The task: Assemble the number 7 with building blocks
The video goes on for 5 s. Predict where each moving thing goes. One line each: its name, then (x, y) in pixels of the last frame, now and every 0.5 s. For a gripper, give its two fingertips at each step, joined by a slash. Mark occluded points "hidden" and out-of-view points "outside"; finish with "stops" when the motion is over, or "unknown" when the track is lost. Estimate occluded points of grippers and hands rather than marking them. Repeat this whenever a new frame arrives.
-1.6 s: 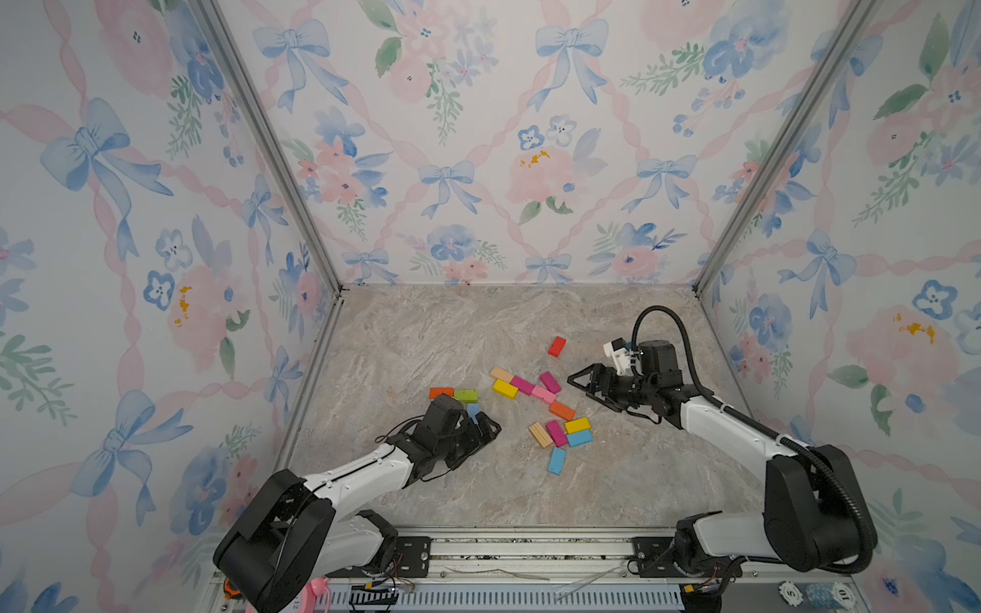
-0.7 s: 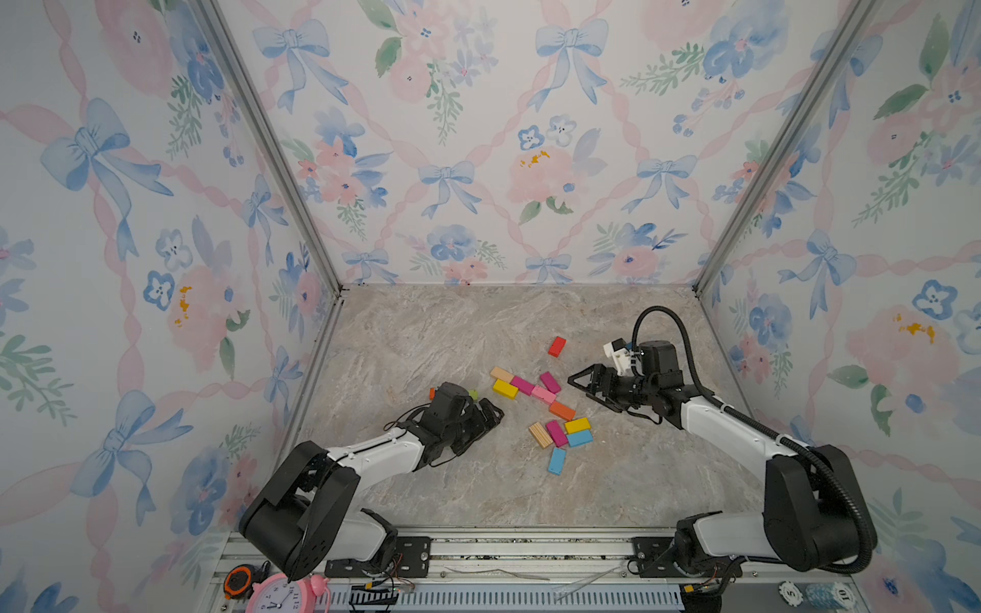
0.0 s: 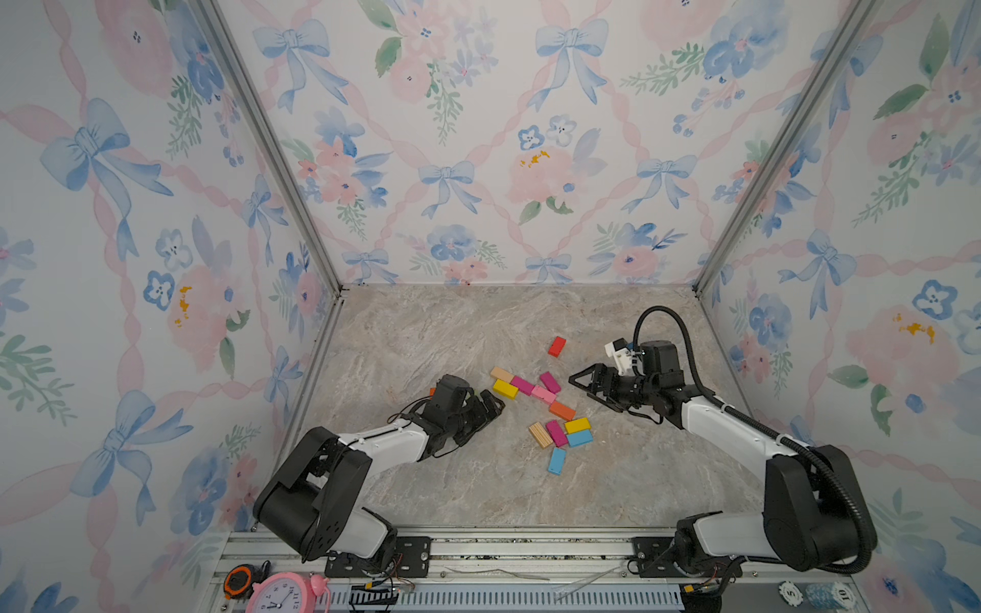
robot's left gripper: (477, 427)/(503, 405) (476, 425)/(501, 403) (467, 428)/(495, 407) (439, 425)/(464, 400) (411, 408)/(436, 383) (413, 398)/(439, 375) (427, 417)/(453, 395) (422, 421)/(446, 396) (409, 422)/(431, 396) (380, 411)/(400, 384) (372, 410)/(394, 384)
robot's right gripper: (570, 379)/(588, 393) (571, 379)/(588, 392) (571, 380)/(588, 393) (571, 380)/(588, 393) (571, 381)/(588, 393) (564, 390)/(583, 401) (544, 397)/(564, 405) (486, 422)/(508, 424) (451, 432)/(476, 431) (426, 419)/(453, 412) (432, 438)/(459, 425)

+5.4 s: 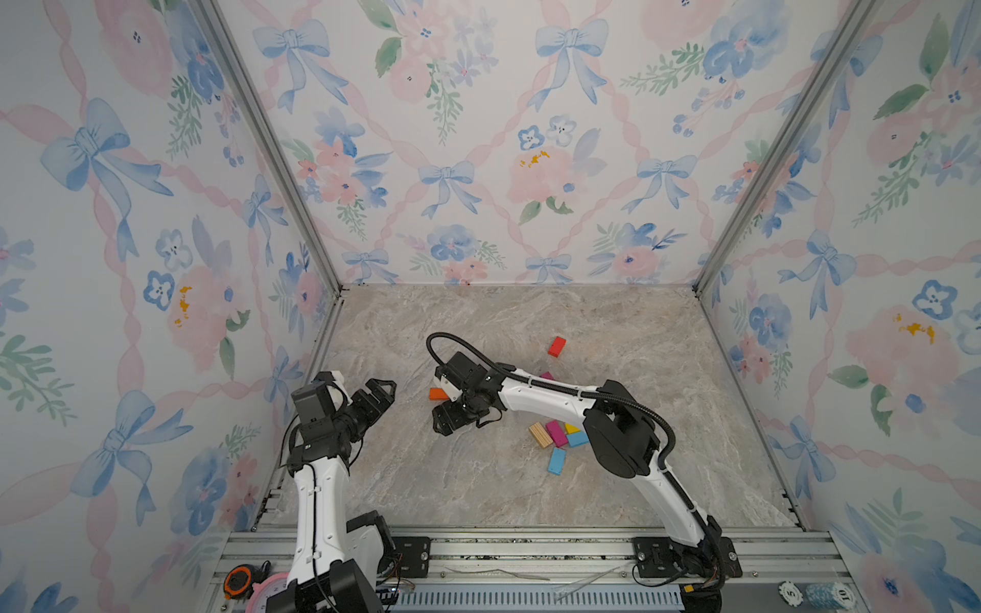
robot's left gripper: (372, 411)/(394, 384) (372, 411)/(394, 384) (373, 410)/(395, 384) (374, 410)/(396, 384) (384, 410)/(404, 385) (407, 410)/(429, 387) stops
robot's right gripper: (435, 428)/(461, 415) (433, 421)/(458, 408) (432, 415)/(457, 404) (430, 414)/(455, 403) (440, 412)/(466, 399) (500, 417)/(523, 419) (484, 416)/(505, 419) (477, 414)/(497, 418) (467, 412)/(487, 416) (461, 416)/(481, 419) (460, 415)/(480, 419)

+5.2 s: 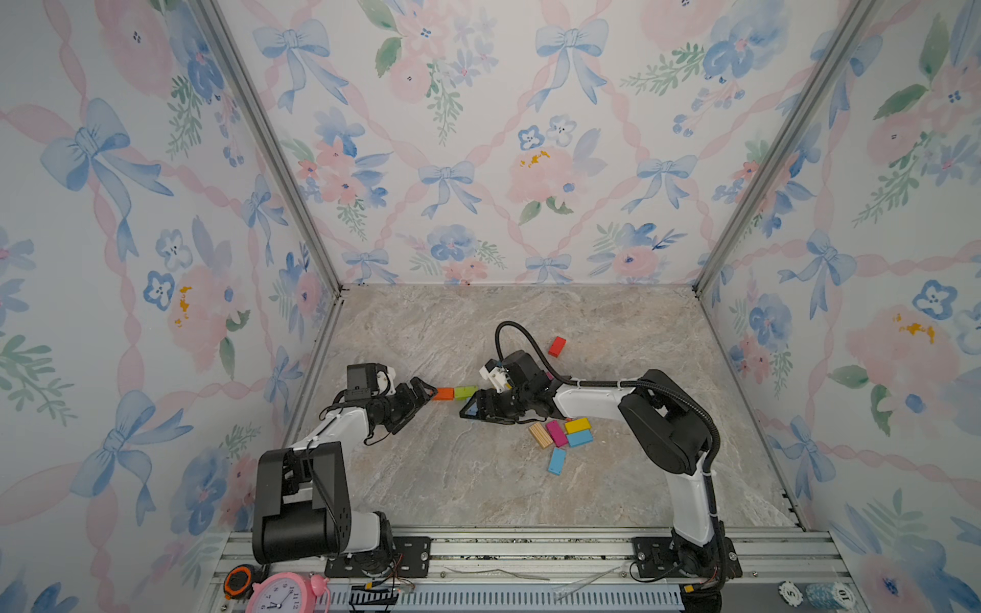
robot's left gripper: (414, 414)/(436, 391) (418, 407)/(442, 386) (420, 398)/(444, 377) (419, 397)/(443, 377) (417, 396)/(441, 376) (418, 396)/(441, 375) (420, 395)/(443, 375) (428, 394)/(450, 375) (433, 393)/(456, 375) (421, 399)/(447, 379) (443, 424)/(471, 407)
robot's right gripper: (460, 415)/(480, 419) (500, 391)/(518, 395) (528, 398)/(546, 403) (531, 395)/(550, 401) (532, 395)/(551, 402) (533, 397)/(552, 403) (533, 397)/(552, 403) (534, 399)/(552, 405) (535, 398)/(553, 404) (514, 404)/(534, 406) (511, 401)/(531, 406)

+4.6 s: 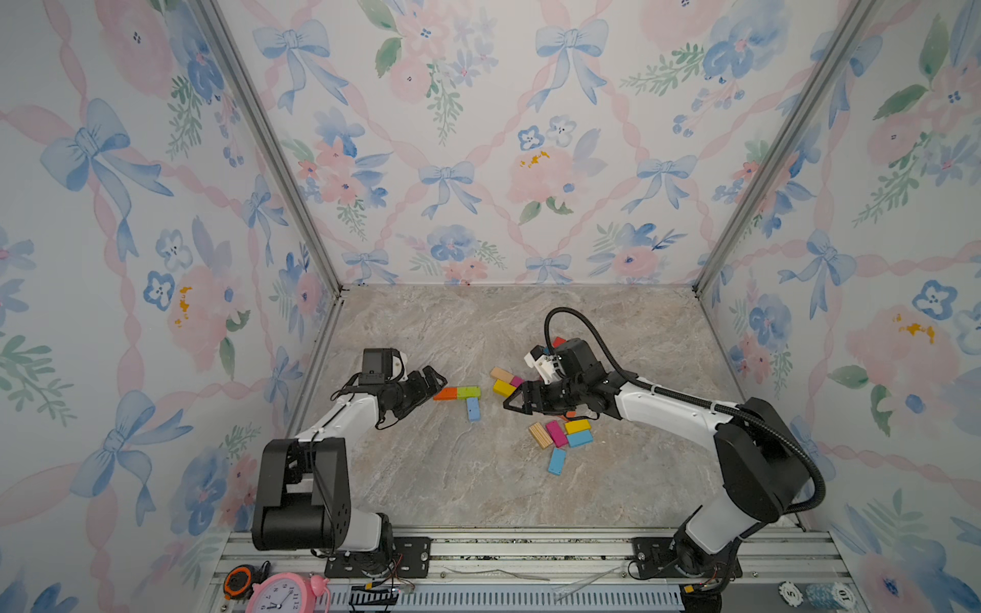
robot's left gripper: (420, 401)/(446, 382) (448, 426)/(476, 409) (457, 421)/(485, 406) (463, 416)/(490, 402) (466, 411)/(493, 397) (468, 410)/(495, 397) (468, 409)/(496, 397) (452, 404)/(482, 391) (432, 394)/(464, 385) (419, 383)/(453, 380) (424, 375)/(459, 375)
robot's right gripper: (505, 404)/(526, 406) (523, 395)/(543, 401) (567, 384)/(586, 394) (568, 385)/(585, 394) (567, 386)/(585, 394) (567, 386)/(585, 395) (567, 386)/(585, 395) (567, 392)/(587, 399) (550, 401)/(576, 401) (542, 417)/(569, 411) (535, 429)/(562, 420)

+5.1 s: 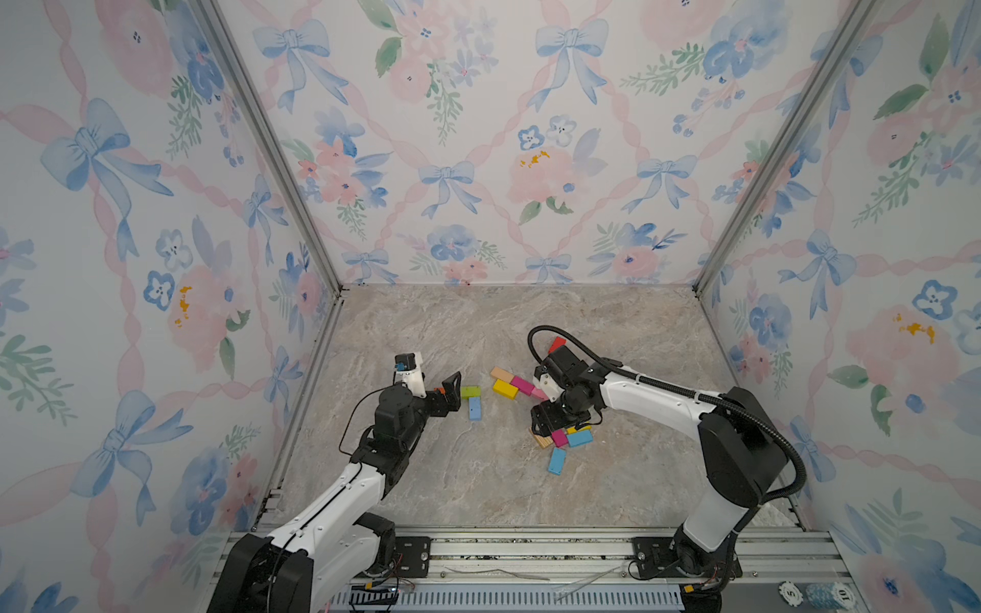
tan wooden block: (541, 437) (541, 437) (541, 437) hidden hidden hidden hidden (484, 443) (484, 447) hidden hidden
robot's left gripper: (424, 375)/(460, 374) (425, 375)/(460, 375) (425, 375)/(460, 375) (425, 375)/(460, 375) (425, 375)/(460, 375) (418, 377)/(454, 374) (398, 387)/(433, 375) (401, 394)/(435, 382) (403, 396)/(437, 384) (458, 435)/(494, 436) (470, 453)/(503, 454)
robot's right gripper: (533, 432)/(560, 422) (520, 435)/(543, 422) (521, 439)/(541, 426) (526, 443)/(543, 431) (531, 438)/(542, 431) (525, 422)/(537, 419) (495, 432)/(506, 432) (480, 435)/(491, 434) (477, 436)/(494, 435) (543, 386)/(560, 391) (562, 390)/(577, 396)

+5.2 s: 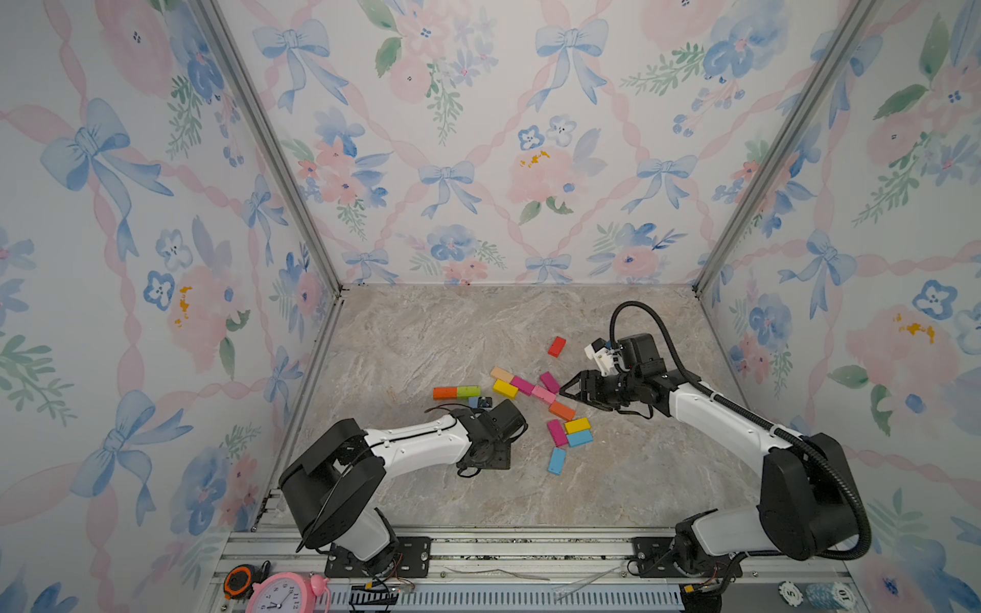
robot's left gripper: (472, 457)/(502, 457) (479, 453)/(500, 454) (477, 452)/(490, 452) (459, 458)/(472, 457) (464, 453)/(477, 452) (470, 445)/(482, 444) (470, 443)/(482, 442) (463, 441)/(487, 438) (459, 428)/(495, 425) (439, 394)/(475, 395) (413, 380)/(447, 376)
robot's right gripper: (560, 391)/(575, 397) (561, 391)/(575, 397) (561, 392)/(575, 397) (560, 392)/(575, 398) (563, 391)/(578, 397) (564, 390)/(579, 396) (565, 390)/(579, 396) (566, 390)/(580, 396) (566, 391)/(580, 398) (544, 400)/(560, 403) (502, 425)/(520, 426)

